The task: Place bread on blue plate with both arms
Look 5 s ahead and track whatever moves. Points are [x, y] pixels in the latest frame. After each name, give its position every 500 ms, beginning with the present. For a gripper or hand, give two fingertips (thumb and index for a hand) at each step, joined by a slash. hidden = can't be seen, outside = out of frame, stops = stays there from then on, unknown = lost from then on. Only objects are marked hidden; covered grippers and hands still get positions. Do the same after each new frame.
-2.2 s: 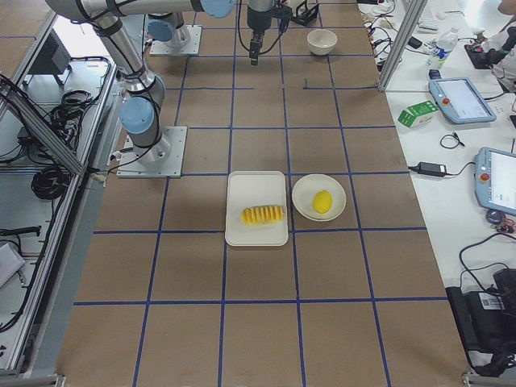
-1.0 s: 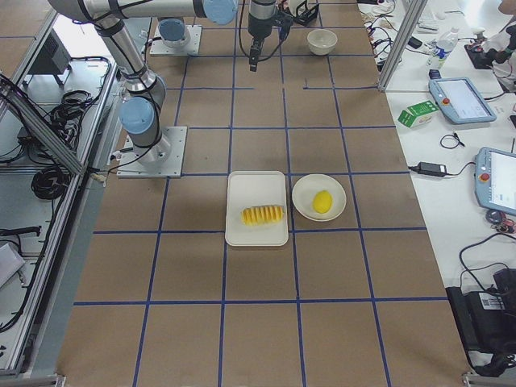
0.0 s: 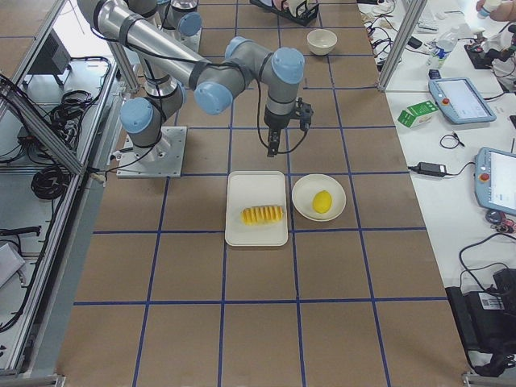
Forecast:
ridged yellow bread: [262, 214] [262, 214] [262, 214] [262, 214] [263, 214] [264, 212] [266, 211] [269, 201] [276, 170] [283, 139] [286, 114]
right gripper: [271, 157]/[272, 151] [276, 192]/[277, 184] [276, 211]/[276, 201] [271, 220]/[272, 208] [269, 225]/[270, 211] [271, 222]/[271, 210] [272, 219]/[273, 208] [275, 208]/[276, 199] [282, 176]/[283, 168] [289, 145]/[290, 137] [292, 118]/[293, 112]
human hand: [485, 4]/[479, 10] [472, 12]/[464, 21] [467, 15]/[458, 25] stops

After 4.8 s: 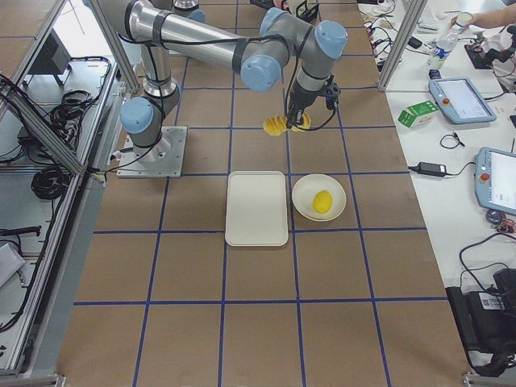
ridged yellow bread: [286, 123] [286, 103] [285, 84] [285, 64] [285, 61] [285, 60] [283, 63] [281, 69] [280, 75] [280, 81] [281, 84]
blue plate: hidden hidden hidden [281, 69] [282, 75] [285, 82] stops
right gripper: [293, 128]/[293, 121] [291, 108]/[292, 101] [290, 88]/[290, 82] [288, 68]/[289, 62] [288, 64]/[289, 59] [289, 62]/[289, 57] [285, 66]/[286, 61] [284, 72]/[285, 67] [282, 78]/[284, 73] [282, 82]/[284, 76] [285, 77]/[286, 71]
human hand: [467, 15]/[458, 25] [467, 15]/[458, 25] [467, 15]/[458, 25] [467, 15]/[458, 25] [467, 15]/[458, 25] [467, 15]/[458, 25] [467, 15]/[458, 25] [478, 12]/[470, 22] [491, 9]/[485, 18] [500, 6]/[495, 15] outside

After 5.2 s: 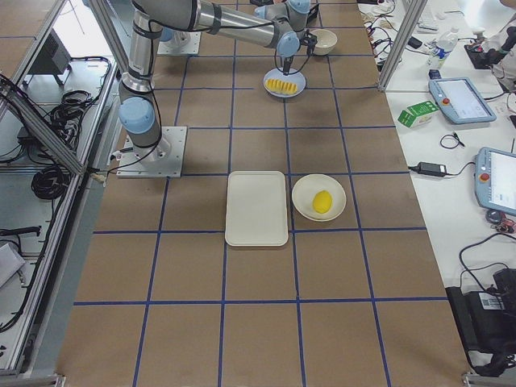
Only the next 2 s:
right gripper: [285, 75]/[286, 69] [279, 76]/[280, 70] [273, 77]/[274, 71] [267, 78]/[268, 72] [266, 72]/[266, 66]
human hand: outside outside outside [484, 6]/[479, 15] [467, 12]/[462, 28]

